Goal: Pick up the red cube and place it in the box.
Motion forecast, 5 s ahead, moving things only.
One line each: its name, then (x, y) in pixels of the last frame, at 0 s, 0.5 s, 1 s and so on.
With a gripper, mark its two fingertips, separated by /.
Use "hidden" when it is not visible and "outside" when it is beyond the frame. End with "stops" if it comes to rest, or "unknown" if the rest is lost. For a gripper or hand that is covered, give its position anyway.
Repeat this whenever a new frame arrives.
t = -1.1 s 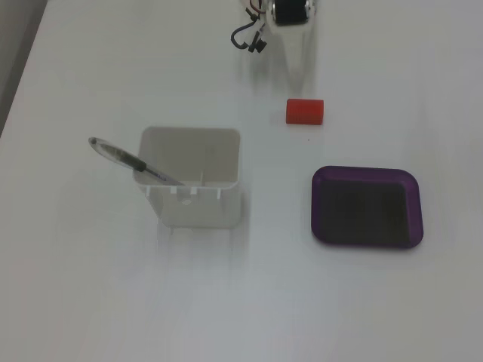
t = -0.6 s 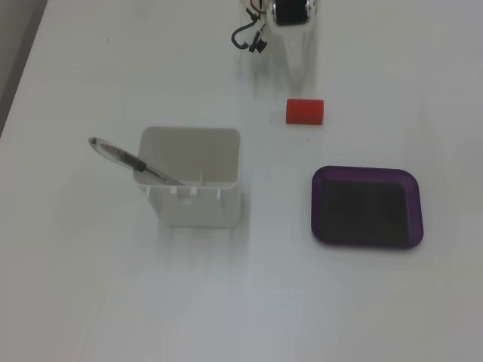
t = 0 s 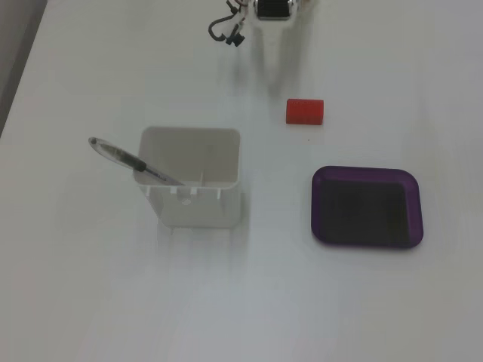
red cube: (305, 112) (305, 112) (305, 112) (305, 113) (304, 110) (302, 105) (380, 82) (411, 136) (399, 161) (380, 174) (365, 185)
gripper: (265, 73)/(265, 74) (255, 51)/(256, 59) (300, 80)/(303, 105) (295, 88)/(296, 112) (296, 101)/(298, 123) (297, 99)/(297, 105) (377, 88)/(381, 92) (405, 139)/(407, 144) (374, 174)/(374, 179) (363, 176)/(363, 181) (362, 176)/(363, 188)

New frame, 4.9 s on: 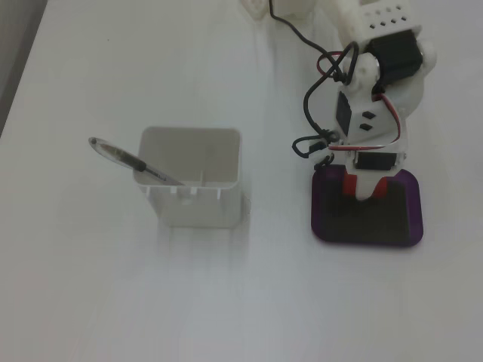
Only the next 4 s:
gripper: (362, 176)/(363, 184) (353, 158)/(353, 182) (350, 50)/(354, 68) (299, 26)/(296, 41) (294, 58)/(291, 68) (276, 75)/(270, 85) (276, 73)/(276, 73) stops

